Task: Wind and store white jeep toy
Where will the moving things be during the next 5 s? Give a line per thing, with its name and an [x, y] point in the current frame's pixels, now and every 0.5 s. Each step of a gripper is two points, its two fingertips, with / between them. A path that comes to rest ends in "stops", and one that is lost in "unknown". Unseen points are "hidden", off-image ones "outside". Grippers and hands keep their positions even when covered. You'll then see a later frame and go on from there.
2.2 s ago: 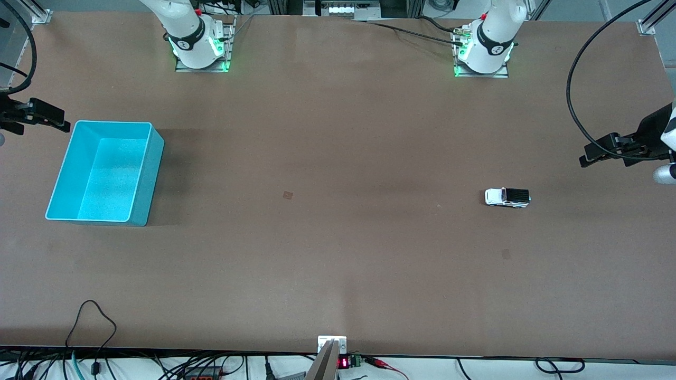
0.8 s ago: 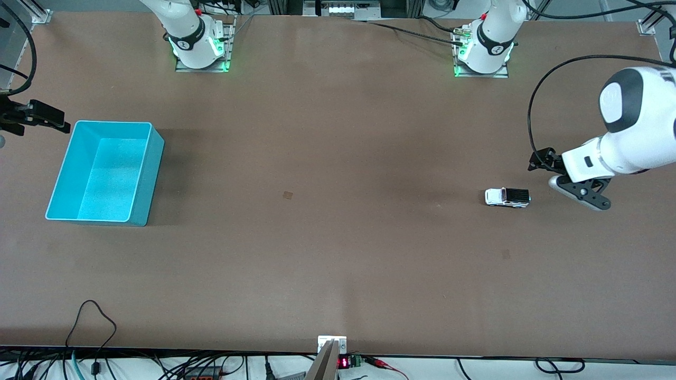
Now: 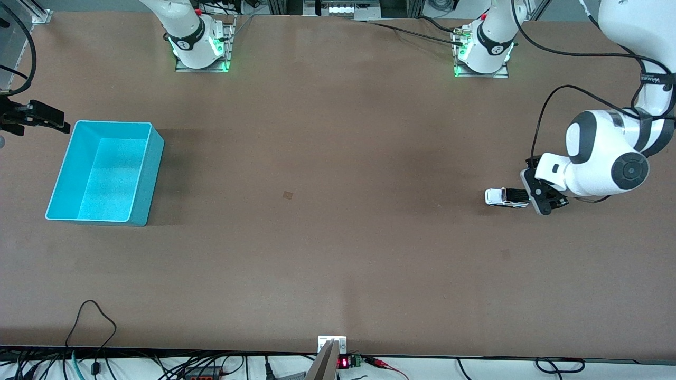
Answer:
robot's left gripper: [525, 171]/[537, 197] [517, 180]/[523, 208] [512, 183]/[515, 210] [513, 180]/[515, 207] [513, 182]/[515, 208] [512, 186]/[513, 206] [512, 190]/[513, 204] [512, 190]/[513, 204] [512, 190]/[513, 204] [512, 190]/[513, 204] [517, 189]/[519, 203]

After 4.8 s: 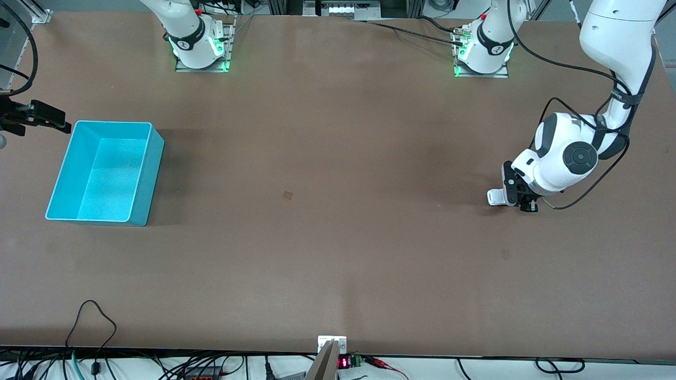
white toy jeep with black roof: [510, 197] [517, 197] [537, 197] [550, 197] [553, 196] [549, 196] [526, 197] [489, 198] [450, 199] [401, 200] [352, 202]
robot's left gripper: [514, 189]/[516, 203] [521, 189]/[523, 203] [540, 189]/[543, 203] [557, 189]/[560, 203] [557, 187]/[560, 205] [556, 186]/[560, 213] [557, 186]/[561, 212] [557, 186]/[561, 212] [555, 186]/[559, 213] stops

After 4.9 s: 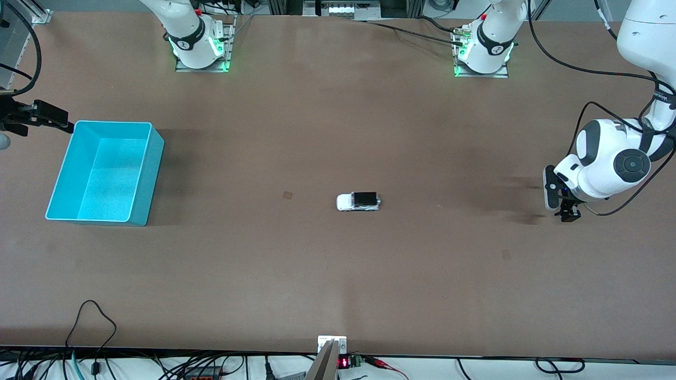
white toy jeep with black roof: [358, 202] [318, 202] [287, 203] [275, 204] stops
robot's left gripper: [553, 187]/[555, 214] [553, 188]/[556, 214] [549, 189]/[550, 215] [528, 188]/[533, 216] [507, 193]/[520, 221] [511, 204]/[538, 229] [519, 217]/[554, 230] [553, 213]/[589, 219] [572, 197]/[610, 198] [579, 180]/[617, 179] [585, 168]/[623, 167]
robot's right gripper: [28, 132]/[70, 130] [28, 132]/[71, 130] [33, 136]/[75, 134] [42, 141]/[82, 139] [56, 147]/[94, 142] [78, 153]/[114, 142] [105, 154]/[140, 153] [140, 150]/[170, 165] [193, 152]/[209, 179] [233, 163]/[238, 192] [259, 169]/[262, 197]

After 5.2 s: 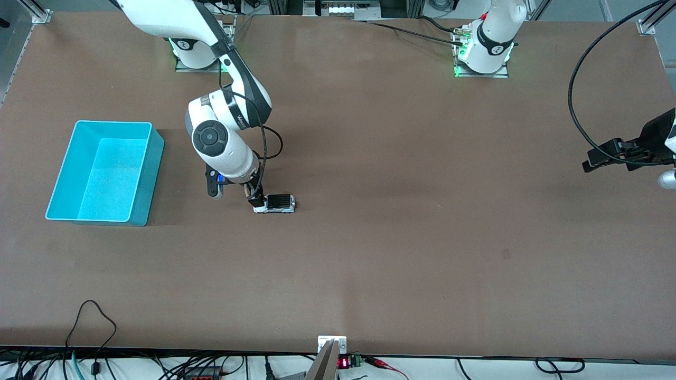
white toy jeep with black roof: [275, 204] [275, 204] [275, 204] [275, 204] [273, 203] [272, 203] [261, 199] [210, 182] [151, 165] [125, 167] [99, 170]
robot's right gripper: [260, 172]/[263, 200] [263, 179]/[265, 206] [269, 184]/[270, 211] [274, 186]/[275, 213] [275, 186]/[276, 213] [274, 193]/[276, 210] [267, 193]/[270, 207] [208, 174]/[217, 187] [125, 150]/[141, 157] [86, 155]/[104, 157] [90, 166]/[107, 166]

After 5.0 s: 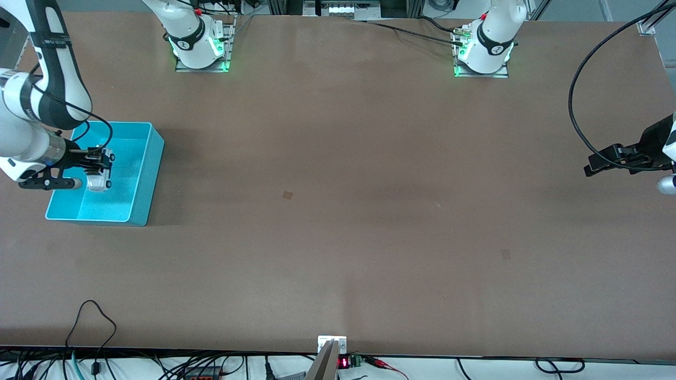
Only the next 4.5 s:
white toy jeep with black roof: [99, 170] [114, 169] [121, 169] [123, 171] stops
robot's right gripper: [90, 166]/[107, 166] [108, 165]/[124, 165] [112, 167]/[127, 167] [115, 168]/[130, 168] [110, 169]/[134, 169] [70, 166]/[103, 167] [17, 152]/[58, 154] outside/[42, 134] [32, 138]/[75, 136] [36, 129]/[79, 128]

